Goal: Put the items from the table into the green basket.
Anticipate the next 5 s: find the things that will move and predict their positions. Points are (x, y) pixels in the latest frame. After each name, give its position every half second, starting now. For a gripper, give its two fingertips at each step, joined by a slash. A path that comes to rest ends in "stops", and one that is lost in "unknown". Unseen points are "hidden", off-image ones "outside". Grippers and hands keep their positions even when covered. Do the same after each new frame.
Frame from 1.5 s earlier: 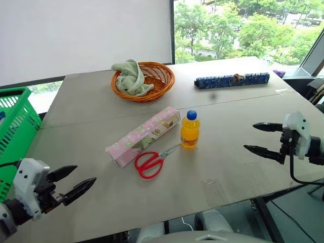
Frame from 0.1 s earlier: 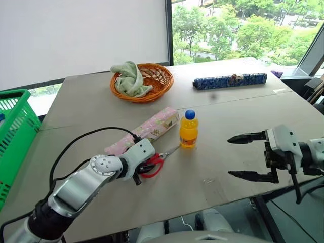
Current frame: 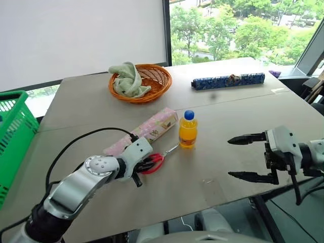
red-handled scissors: (153, 160) (157, 163) (162, 167) (163, 168) (163, 168) (163, 169) (165, 171) (163, 172) (156, 174) (149, 177) (92, 134)
long pink box: (141, 138) (142, 137) (144, 137) (144, 137) (144, 137) (142, 137) (144, 138) (142, 138) (138, 139) (135, 141) (139, 138)
left gripper: (152, 158)/(155, 164) (150, 158)/(158, 167) (148, 157)/(160, 170) (152, 162)/(165, 177) (153, 161)/(166, 175) (149, 156)/(163, 168) (150, 165)/(164, 173) (169, 143)/(182, 155) (165, 152)/(173, 160) (161, 161)/(165, 165) (102, 117)/(103, 120)
right gripper: (227, 142)/(228, 173) (225, 141)/(225, 172) (222, 141)/(223, 172) (221, 141)/(222, 171) (222, 140)/(221, 171) (221, 139)/(221, 170) (221, 139)/(220, 170) (221, 139)/(220, 170) (221, 139)/(220, 170) (222, 139)/(221, 170) (215, 120)/(213, 152)

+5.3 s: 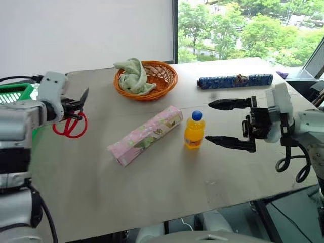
red-handled scissors: (72, 118) (73, 134) hidden hidden hidden (78, 140) (84, 137) (90, 134) (86, 135) (76, 141) (67, 148)
long pink box: (146, 135) (141, 136) (137, 136) (135, 134) (107, 117) (59, 92) (39, 104) (18, 115) (2, 125) hidden hidden
orange juice bottle: (194, 131) (191, 130) (188, 130) (188, 131) (188, 131) (192, 131) (197, 132) (202, 133) (198, 133) (192, 132) (186, 132)
left gripper: (83, 103)/(84, 107) (108, 105)/(119, 113) (127, 121)/(139, 132) (133, 131)/(142, 140) (105, 118)/(116, 124) (65, 99)/(79, 100) (87, 101)/(103, 107) (110, 104)/(127, 113) (150, 123)/(164, 136) (162, 126)/(175, 138) (174, 130)/(187, 140)
right gripper: (208, 105)/(205, 137) (206, 111)/(202, 143) (207, 119)/(203, 151) (210, 125)/(205, 156) (192, 98)/(185, 129) (168, 63)/(157, 90) (177, 72)/(168, 98) (186, 81)/(178, 107) (211, 90)/(204, 116) (228, 96)/(220, 120) (244, 101)/(236, 124)

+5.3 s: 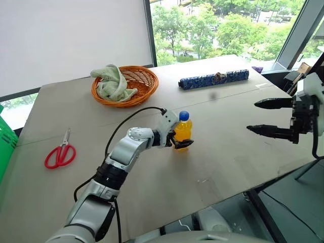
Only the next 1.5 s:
red-handled scissors: (61, 152) (72, 145) (86, 135) (99, 126)
right gripper: (254, 104)/(246, 127) (214, 97)/(209, 124) (169, 86)/(163, 117) (124, 74)/(118, 110)

